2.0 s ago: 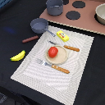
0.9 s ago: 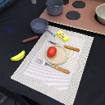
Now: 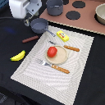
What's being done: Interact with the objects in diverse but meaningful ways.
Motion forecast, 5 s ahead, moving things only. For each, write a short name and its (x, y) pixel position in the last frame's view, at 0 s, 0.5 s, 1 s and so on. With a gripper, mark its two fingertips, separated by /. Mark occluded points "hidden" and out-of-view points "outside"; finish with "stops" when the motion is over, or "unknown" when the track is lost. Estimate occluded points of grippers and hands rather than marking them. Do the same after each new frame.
brown toy sausage: (30, 39) (30, 39) (30, 39) (30, 39) (30, 39) (30, 39) (31, 40) (31, 39) (31, 33) (33, 37) (35, 42)
gripper: (28, 21)/(36, 12) (29, 30)/(33, 20) (29, 35)/(29, 25) (29, 39)/(26, 30) (30, 42)/(28, 33) (31, 44)/(28, 35) (31, 44)/(29, 39) (30, 41)/(29, 39) (29, 33)/(28, 31) (32, 33)/(32, 31) (34, 39)/(33, 37)

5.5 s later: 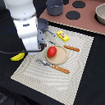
brown toy sausage: (36, 47) (36, 59) (36, 67) (36, 68) (36, 69) stops
yellow toy banana: (19, 56) (19, 56) (19, 56) (19, 56) (19, 56) (19, 56) (19, 56) (19, 56) (19, 56) (19, 56) (19, 54)
gripper: (34, 49)/(34, 47) (34, 61)/(34, 58) (34, 69)/(34, 67) (35, 71)/(35, 66) (35, 70)/(36, 56) (29, 63)/(30, 49) (20, 57)/(19, 44) (20, 57)/(16, 45) (22, 59)/(17, 48) (20, 62)/(15, 51) (20, 61)/(15, 53)

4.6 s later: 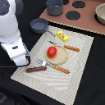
yellow toy banana: (19, 56) (19, 53) (19, 50) (20, 47) (26, 37) (38, 28) (46, 20) (53, 16) (58, 16) (60, 17) (63, 18)
gripper: (20, 62)/(15, 51) (20, 61)/(15, 53) (18, 58)/(16, 56) (20, 48)/(18, 46) (29, 36)/(26, 35) (39, 28)/(36, 26) (49, 19)/(46, 18) (55, 15)/(53, 14) (59, 15)/(57, 13) (62, 17)/(61, 15) (62, 19)/(62, 17)

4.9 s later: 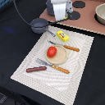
yellow toy banana: (62, 17) (65, 19) (64, 20) (65, 21) (65, 23) (66, 24) (66, 26) (66, 29) (69, 30) (76, 31) (75, 36)
gripper: (62, 19)/(62, 16) (61, 20)/(62, 17) (60, 19)/(62, 17) (60, 20)/(62, 18) (62, 22)/(65, 20) (64, 22)/(67, 21) (64, 23)/(68, 23) (65, 26)/(68, 26) (68, 27)/(72, 28) (75, 28)/(78, 28) (75, 32)/(78, 33)

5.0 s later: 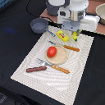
yellow toy banana: (75, 36) (73, 39) (72, 40) stops
gripper: (75, 32)/(78, 33) (72, 35)/(76, 36) (72, 32)/(82, 34) (72, 23)/(86, 26) (67, 26)/(80, 23) (65, 27)/(76, 22) (64, 29)/(74, 24) (62, 32)/(72, 26) (61, 34)/(71, 29) (60, 35)/(69, 30) (60, 36)/(69, 31)

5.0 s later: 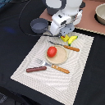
yellow butter box: (63, 36) (65, 35) (68, 33) (69, 22) (65, 18) (57, 21) (50, 27) (42, 39) (34, 46) (31, 48) (30, 50)
gripper: (60, 36)/(69, 31) (63, 34)/(67, 32) (65, 31)/(69, 28) (66, 20)/(70, 17) (59, 14)/(64, 12) (52, 17)/(58, 15) (46, 24)/(52, 22) (37, 37)/(43, 35) (30, 44)/(36, 42) (27, 45)/(32, 43) (24, 47)/(34, 43)

